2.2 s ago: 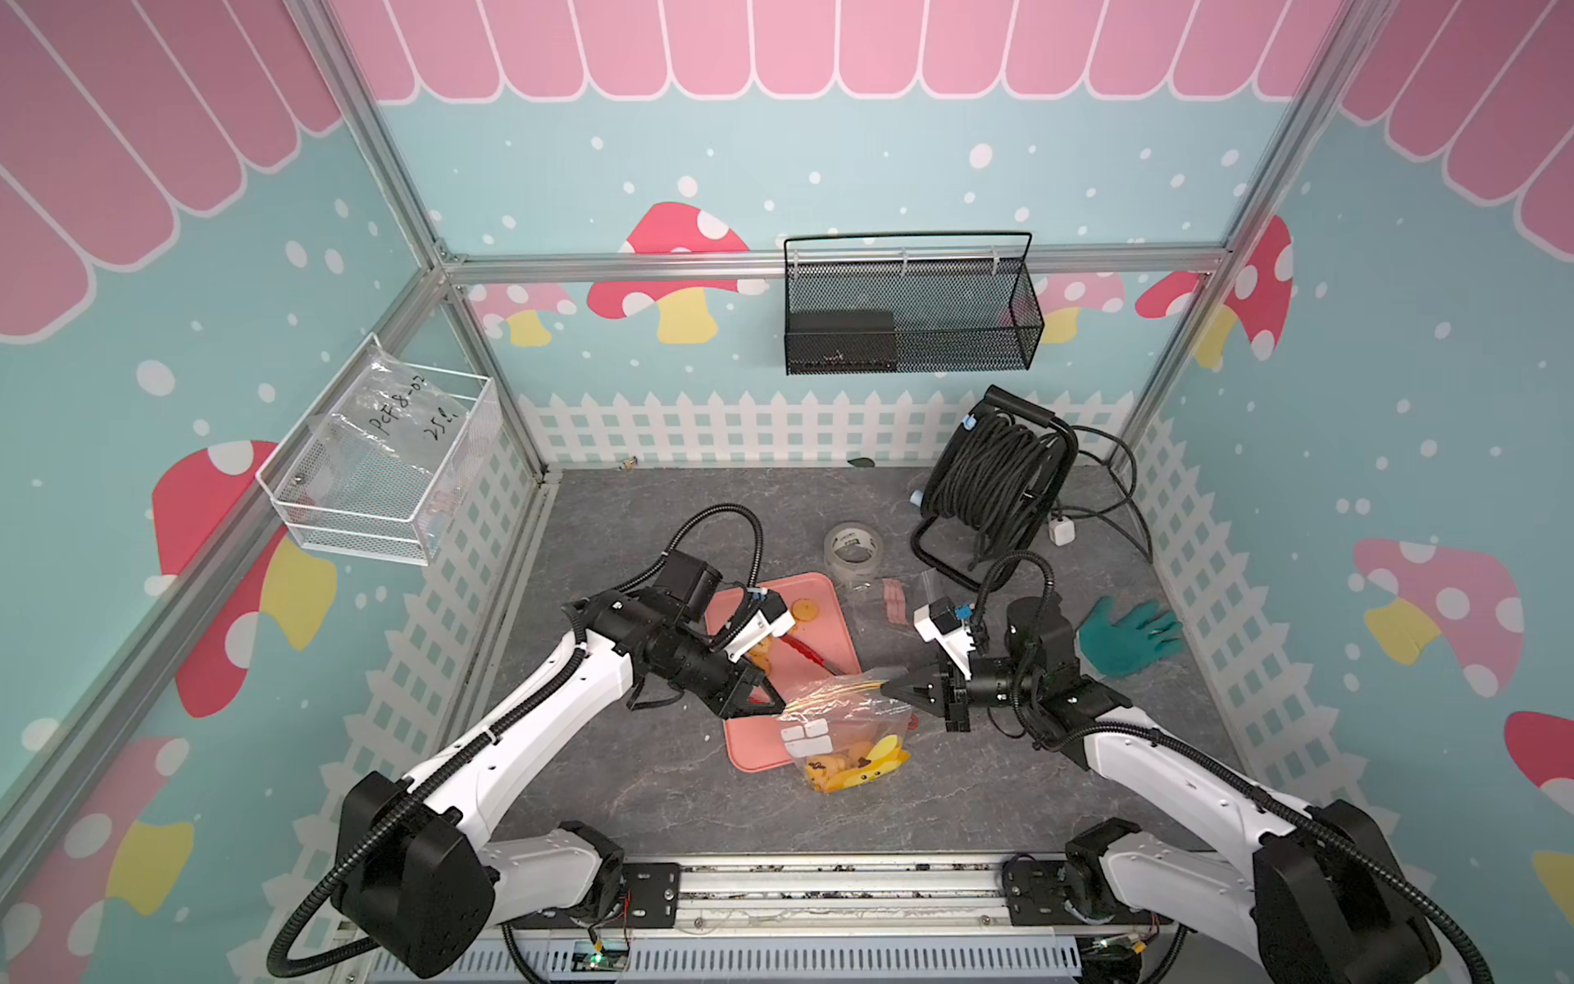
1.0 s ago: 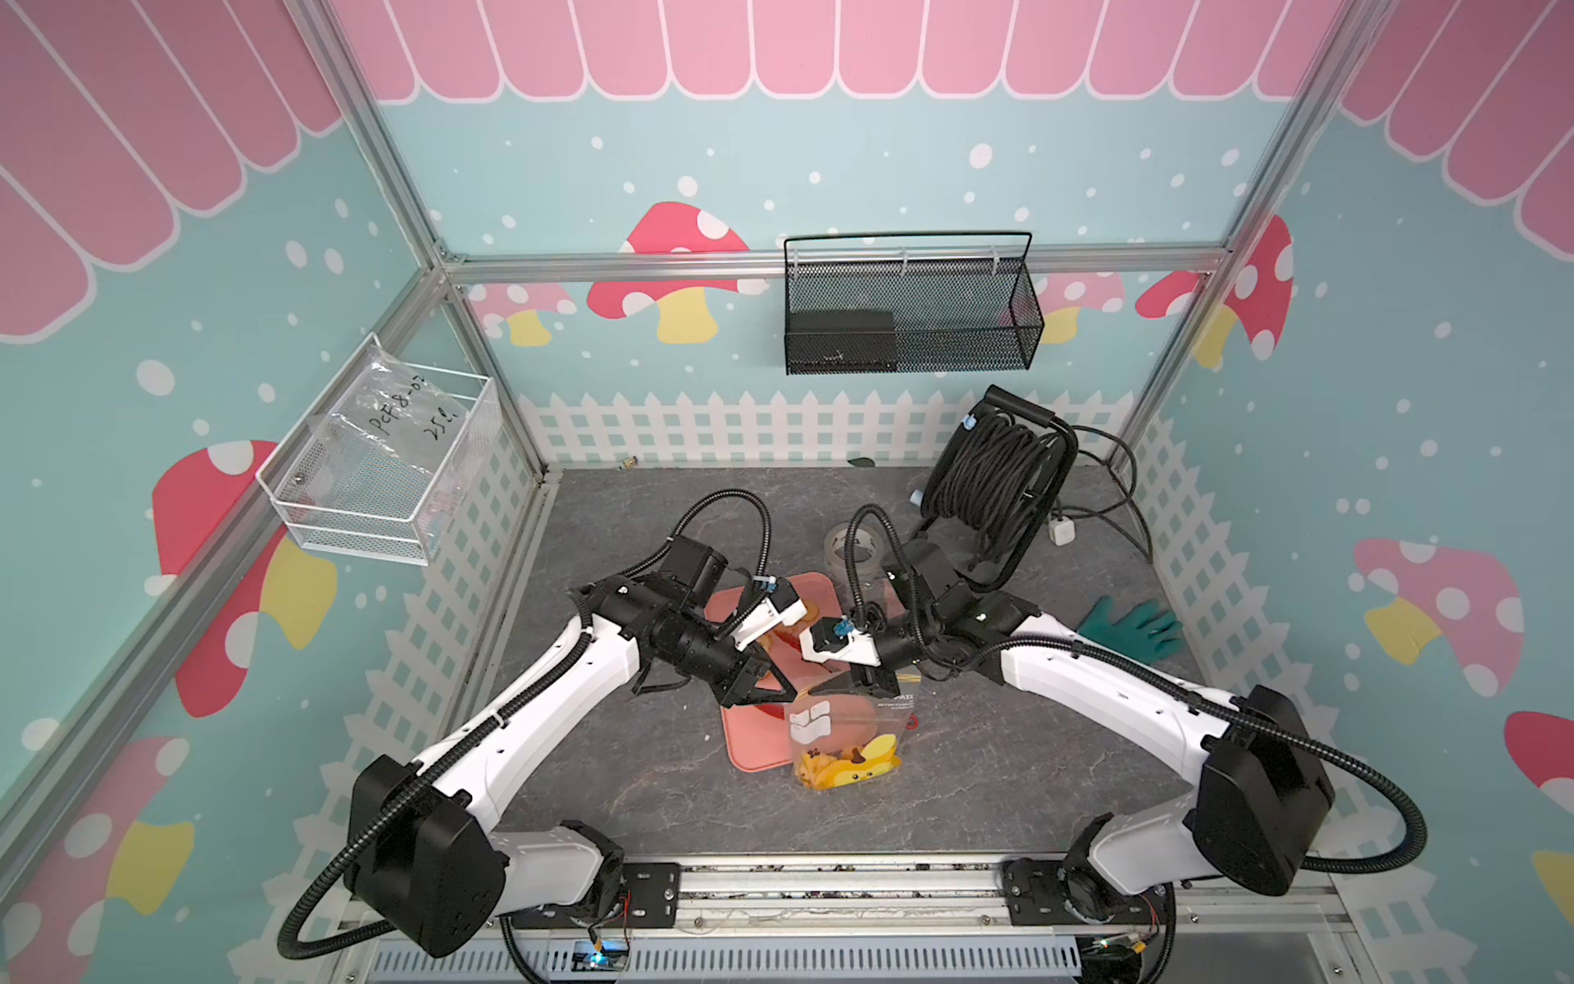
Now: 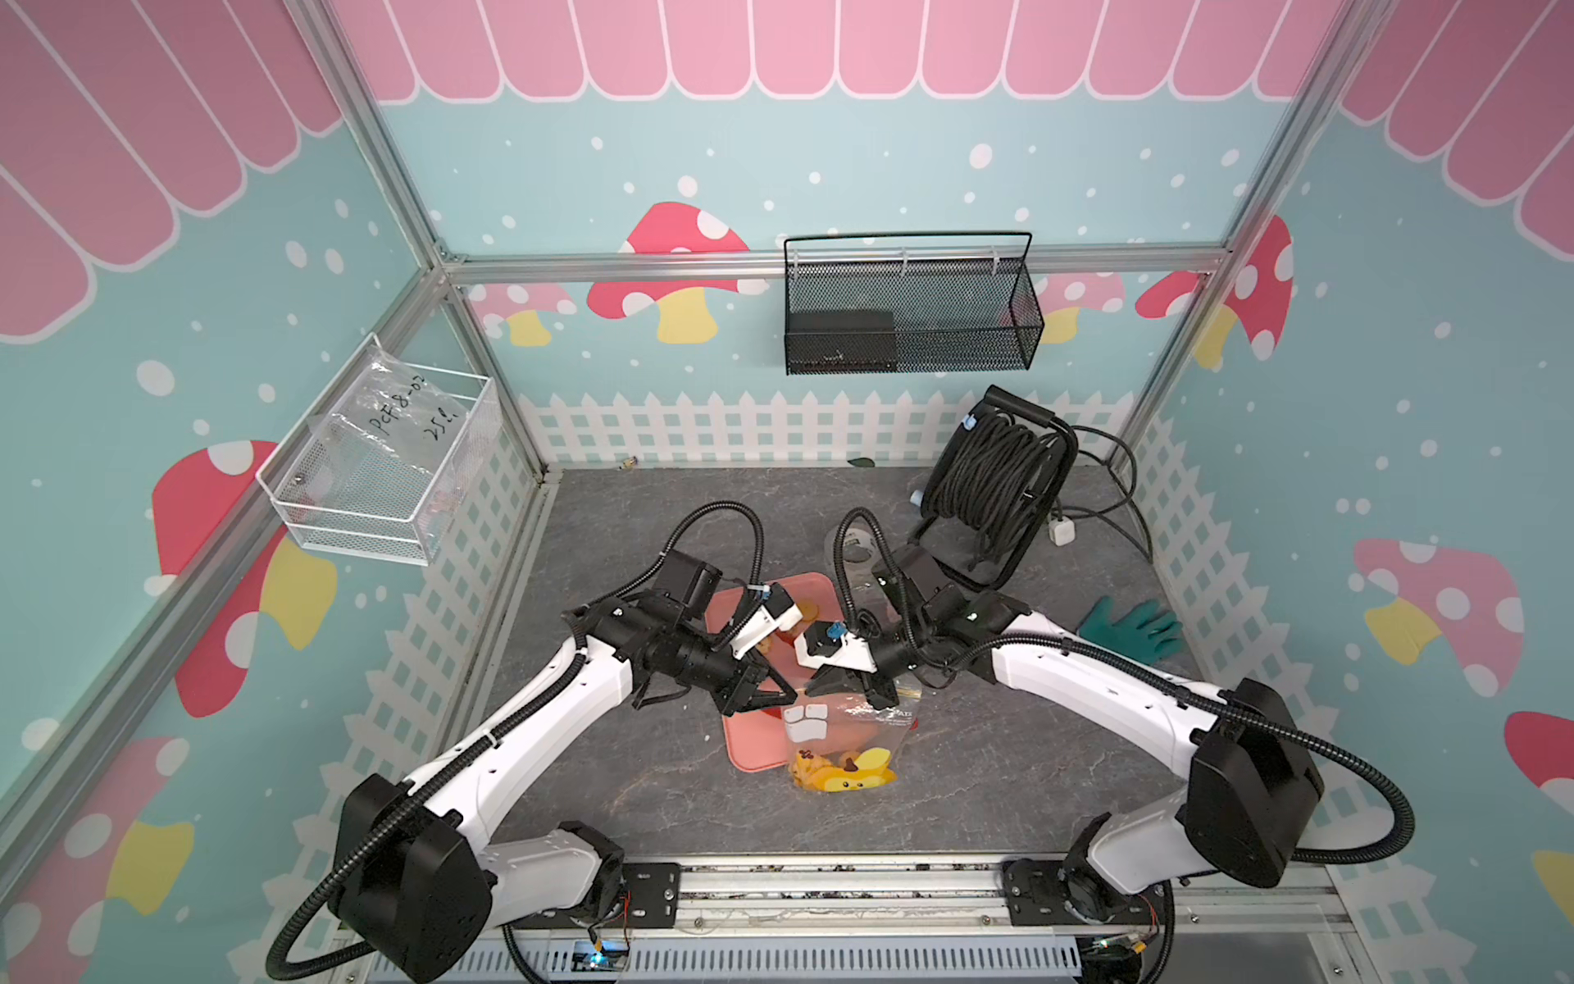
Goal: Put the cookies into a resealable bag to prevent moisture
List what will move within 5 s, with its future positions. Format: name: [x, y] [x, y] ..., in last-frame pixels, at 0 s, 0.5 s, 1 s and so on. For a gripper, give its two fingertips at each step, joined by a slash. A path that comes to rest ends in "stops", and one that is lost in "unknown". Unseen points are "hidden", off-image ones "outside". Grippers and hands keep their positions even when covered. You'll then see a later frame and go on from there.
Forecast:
resealable bag with yellow print: [846, 740] [841, 740] [836, 739] [830, 734] [804, 703] [728, 613] [666, 553] stops
clear resealable bag with pink label: [888, 605] [888, 605] [888, 605] [888, 605] [888, 605] [888, 605] [888, 605] [887, 605] [884, 603] [872, 576] [868, 584]
robot's left gripper: [792, 697]/[793, 698] [795, 695]/[795, 695] [791, 697]/[791, 697] [787, 695]/[787, 695] [773, 689]/[773, 689] [683, 591]/[683, 591] [625, 529]/[633, 530] [619, 539]/[650, 537] [708, 610]/[733, 606] [813, 615]/[837, 610] [879, 590]/[890, 585]
robot's right gripper: [808, 691]/[808, 691] [803, 688]/[803, 687] [826, 683]/[826, 683] [854, 679]/[855, 675] [894, 675]/[898, 661] [900, 634]/[925, 603] [926, 621]/[964, 607] [930, 629]/[965, 630] [936, 620]/[936, 620] [917, 591]/[917, 591] [891, 612]/[891, 612]

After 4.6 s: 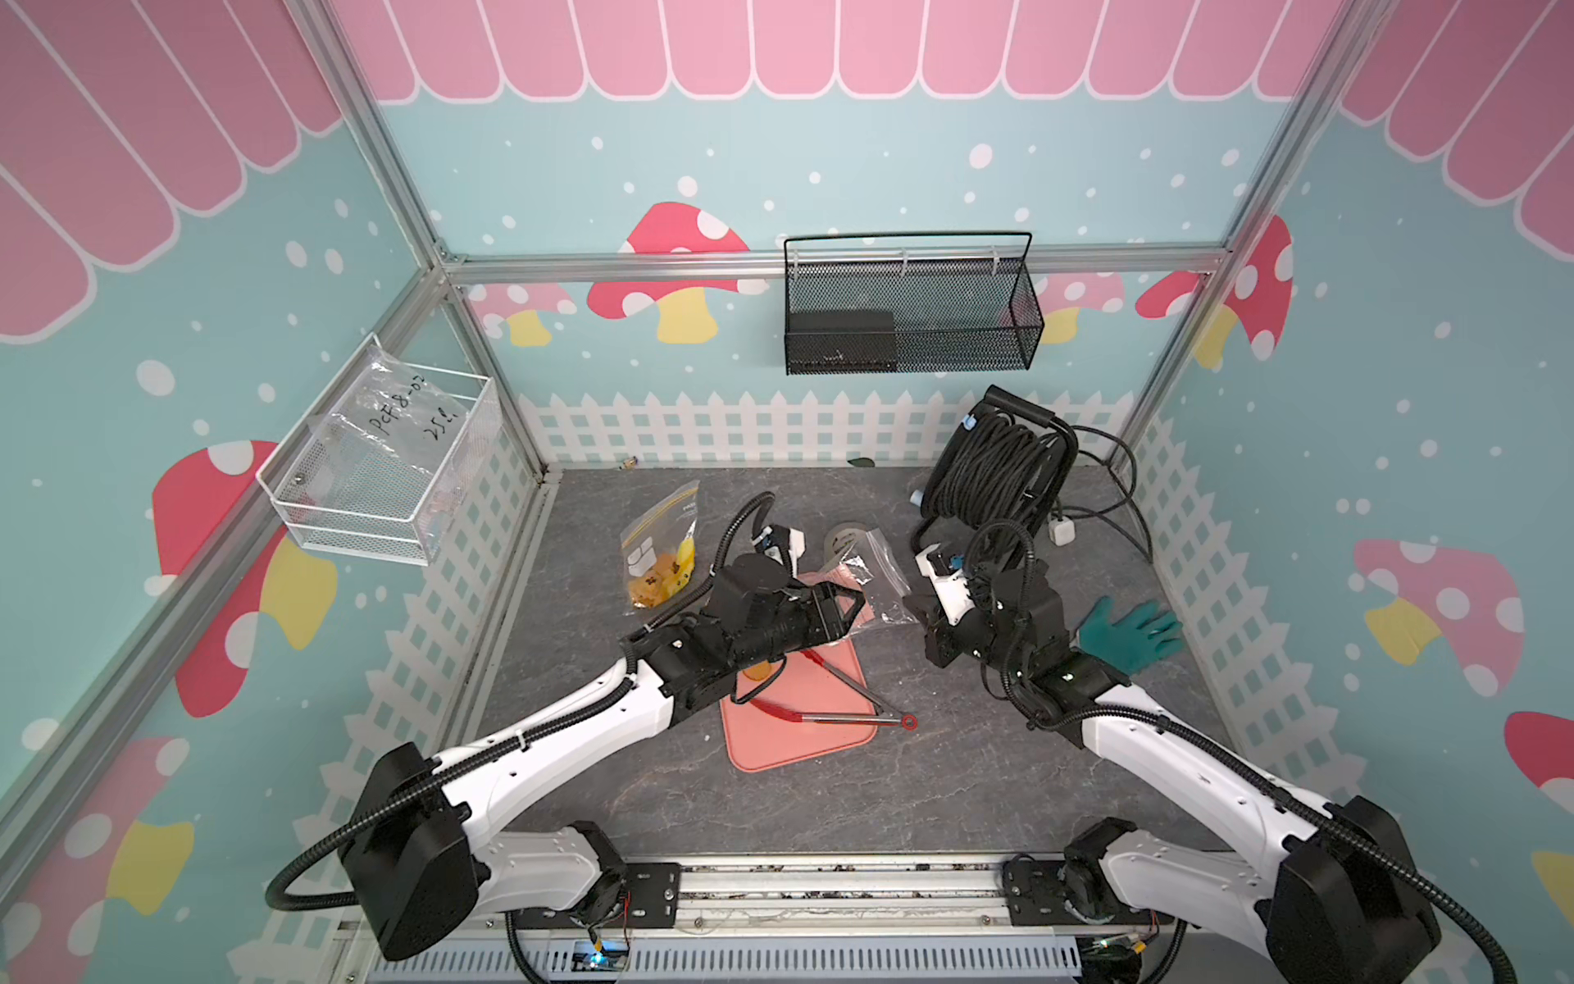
clear resealable bag with pink label: [866, 581] [868, 585] [876, 588] [883, 594] [881, 612] [864, 618] [858, 620] [858, 622] [751, 682] [686, 719] [674, 724]
robot's left gripper: [839, 605]/[862, 598] [882, 590]/[892, 585] [892, 595]/[895, 594] [893, 585]/[893, 585] [891, 601]/[891, 601] [859, 607]/[859, 607] [859, 611]/[859, 611] [855, 615]/[855, 615] [759, 655]/[759, 655] [681, 702]/[681, 702] [686, 695]/[686, 695]
robot's right gripper: [907, 599]/[907, 599] [892, 614]/[892, 614] [891, 625]/[891, 625] [897, 624]/[921, 611] [902, 613]/[910, 612] [907, 612]/[907, 612] [877, 615]/[893, 612] [874, 614]/[874, 614] [826, 645]/[830, 643] [829, 697]/[859, 645] [825, 730]/[844, 672]

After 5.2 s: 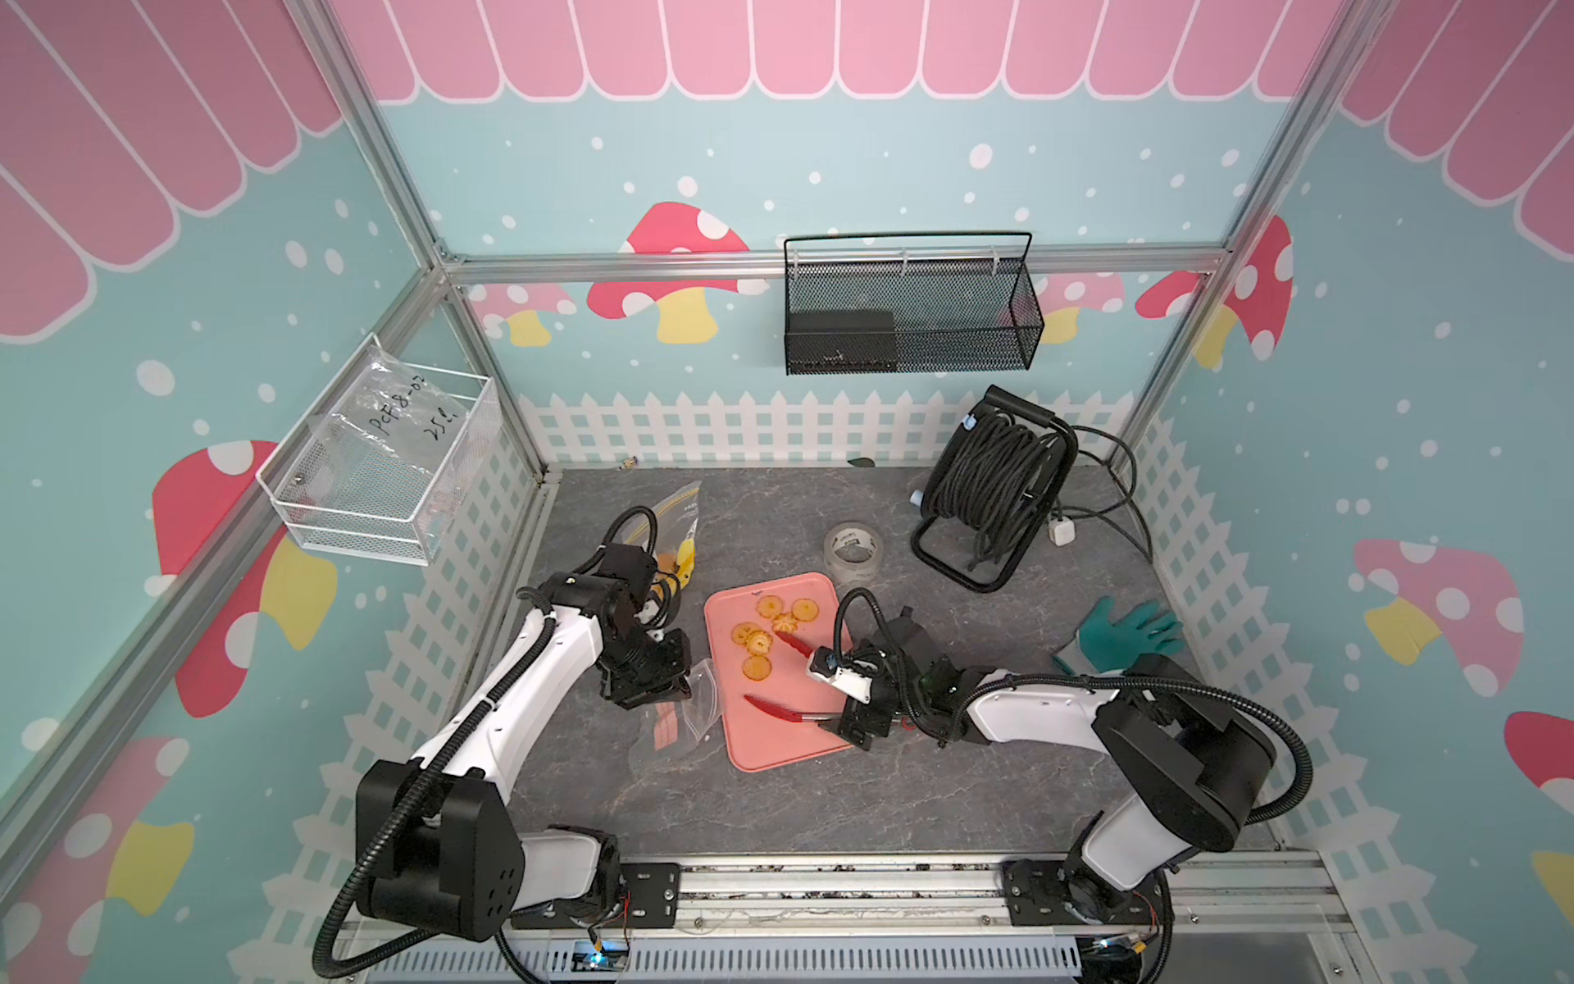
clear resealable bag with pink label: [676, 721] [676, 718] [678, 714] [680, 709] [682, 705] [683, 702] [685, 700] [693, 696] stops
red-tipped metal tongs: [829, 691] [826, 691] [826, 687] [826, 682] [826, 676] [824, 668] [814, 678] [805, 680] [843, 627] [824, 645] [807, 652]
round golden cookie: [755, 667] [755, 667] [755, 666] [755, 665] [756, 662] [757, 658] [731, 661] [689, 687] stops
robot's left gripper: [688, 694]/[688, 694] [692, 694]/[692, 694] [693, 688]/[693, 688] [696, 683]/[696, 683] [702, 679]/[702, 679] [705, 678]/[705, 678] [707, 678]/[707, 678] stops
robot's right gripper: [820, 722]/[843, 667] [823, 723]/[840, 685] [831, 707]/[843, 679] [826, 699]/[839, 666] [818, 699]/[830, 668] [821, 690]/[830, 666] [817, 698]/[824, 676] [799, 711]/[809, 681] [844, 651]/[857, 625] [817, 679]/[829, 649] [802, 675]/[813, 644]

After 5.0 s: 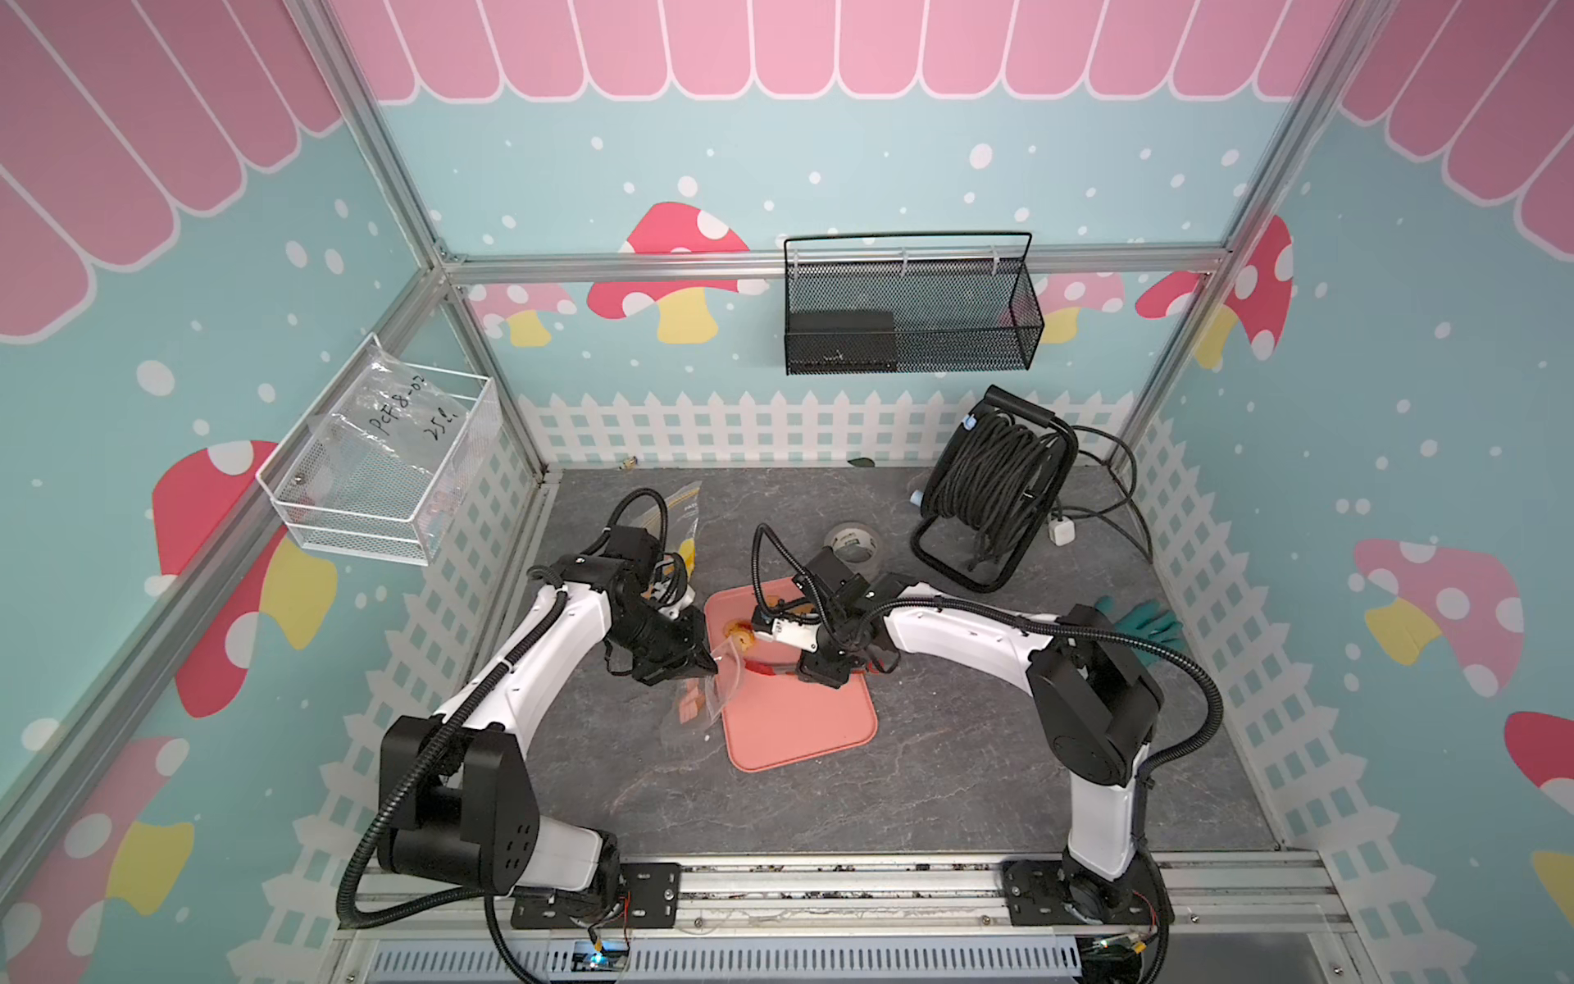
red-tipped metal tongs: [807, 652] [809, 646] [822, 646] [810, 664] [810, 663] [837, 625] [812, 643] [807, 635] [819, 629] [819, 642] [797, 659]
round golden cookie: [740, 637] [740, 633] [746, 627] [721, 653] [693, 696] stops
robot's right gripper: [802, 675]/[813, 644] [805, 665]/[813, 643] [830, 660]/[838, 639] [815, 689]/[823, 668] [806, 687]/[817, 657] [837, 655]/[853, 623] [803, 659]/[813, 624] [796, 651]/[804, 624] [806, 642]/[812, 624] [822, 656]/[828, 637] [795, 679]/[803, 654]

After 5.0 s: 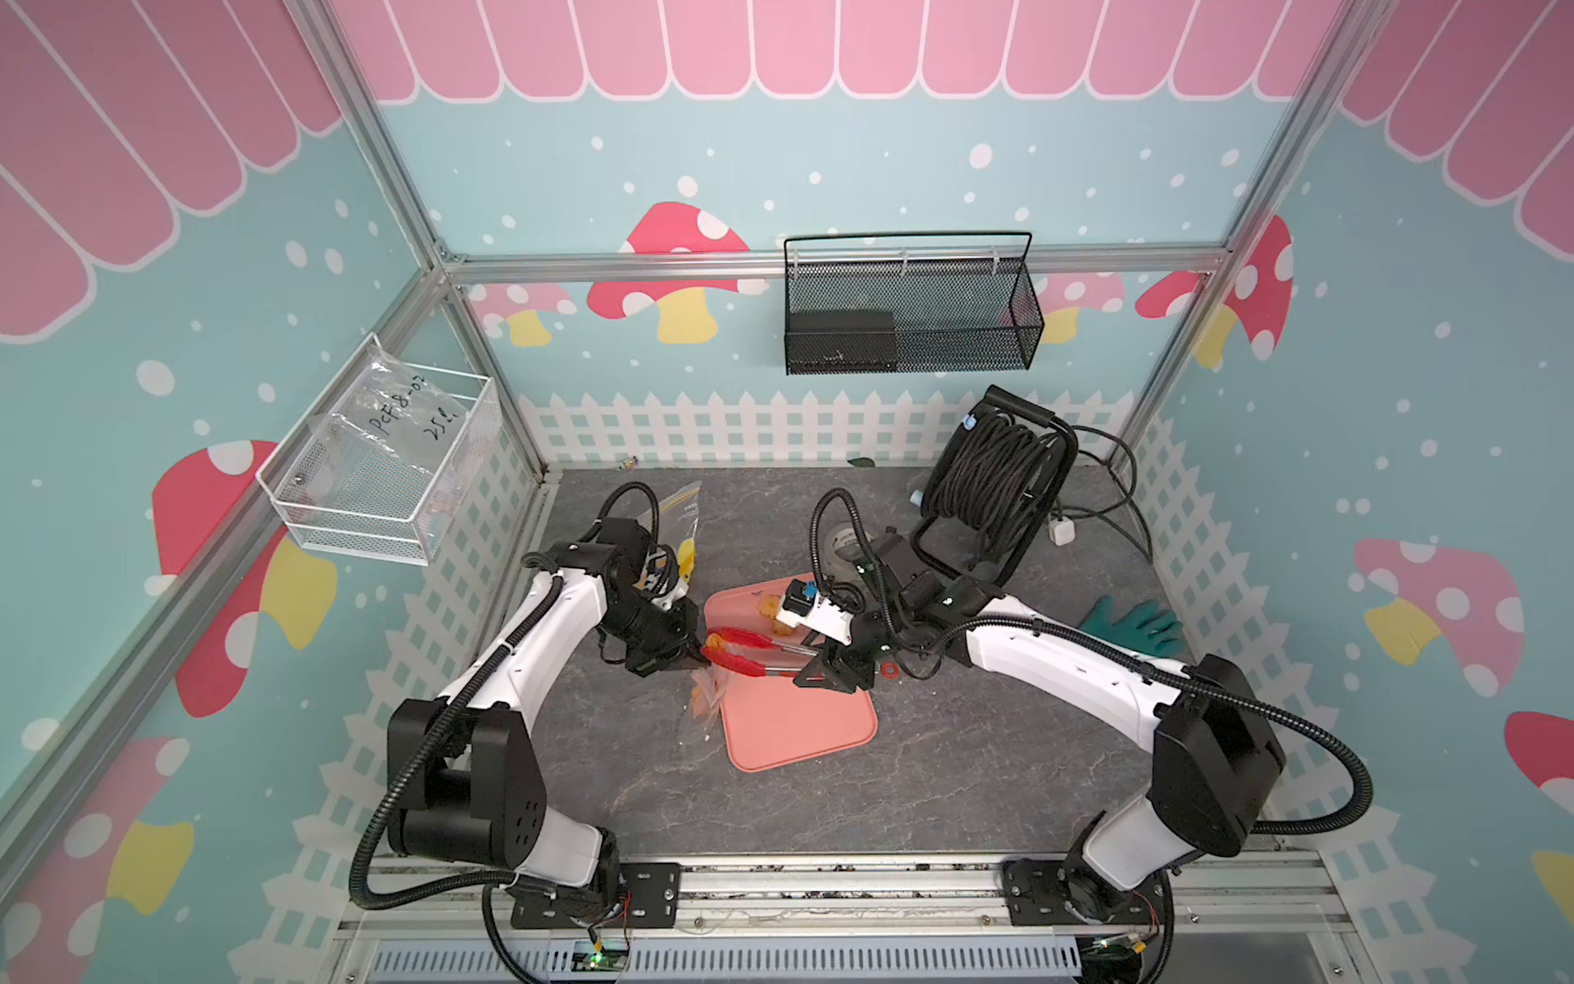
red-tipped metal tongs: [797, 659] [834, 617] [850, 636] [842, 635] [836, 639] [834, 646] [834, 647] [831, 648] [829, 627] [810, 652] [813, 637]
round golden cookie: [713, 645] [698, 689] stops
round golden cookie: [782, 627] [782, 627] [782, 627] [779, 629] [775, 636] [775, 644] [775, 645] [766, 643] [755, 618] [727, 644] [700, 687]
robot's right gripper: [795, 679]/[803, 654] [833, 639]/[846, 610] [855, 663]/[870, 633] [843, 653]/[856, 625] [838, 665]/[849, 635] [833, 670]/[842, 639] [837, 671]/[847, 640] [837, 671]/[844, 650] [833, 641]/[840, 622] [807, 677]/[812, 656] [809, 666]/[818, 634]

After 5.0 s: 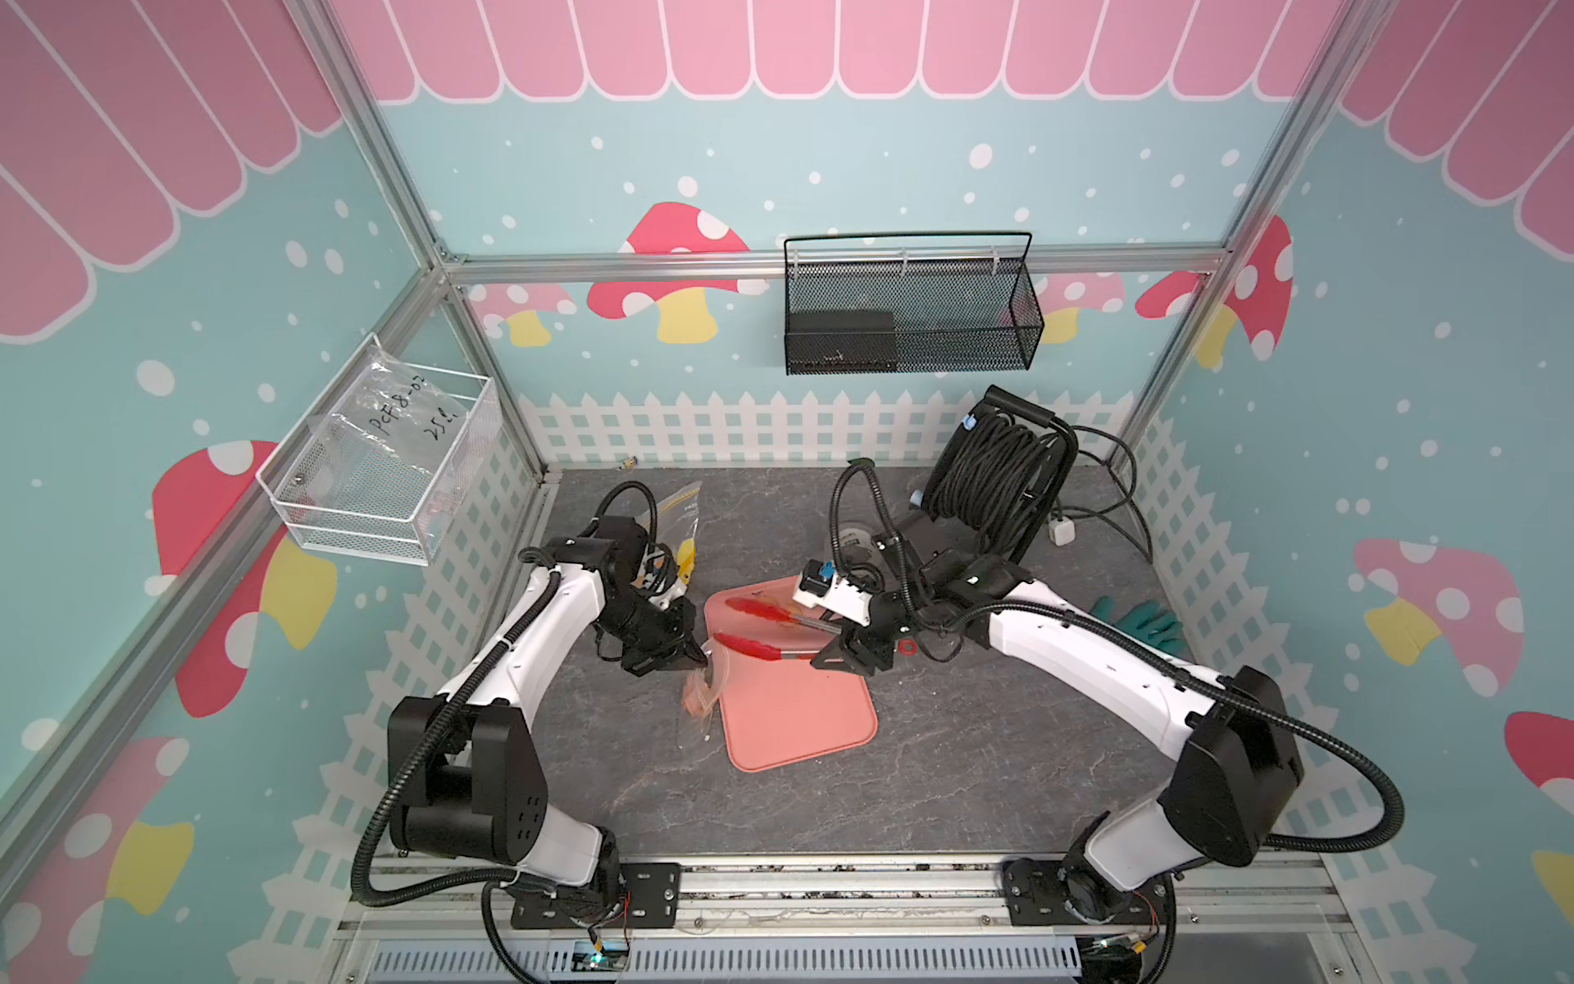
red-tipped metal tongs: [814, 635] [849, 610] [829, 624] [820, 639] [810, 654] [825, 638] [852, 607] [870, 640] [855, 634] [841, 629] [839, 617]
round golden cookie: [765, 605] [765, 606] [757, 615] [742, 630] [726, 644] [722, 656] [725, 666] [724, 676] [705, 684] [699, 685] [711, 664]
robot's left gripper: [705, 664]/[705, 664] [705, 662]/[705, 662] [705, 662]/[705, 662] [705, 662]/[705, 662] [704, 664]/[704, 664] [705, 664]/[705, 664] [708, 662]/[708, 662] [710, 662]/[710, 662] [680, 685]/[680, 685] [677, 685]/[677, 685] [695, 661]/[695, 661]
robot's right gripper: [814, 659]/[824, 627] [844, 646]/[859, 616] [820, 632]/[834, 604] [822, 626]/[829, 612] [822, 645]/[827, 628] [801, 679]/[808, 652] [843, 631]/[856, 601] [875, 673]/[890, 646] [854, 654]/[871, 626] [843, 648]/[854, 629] [841, 634]/[848, 619]

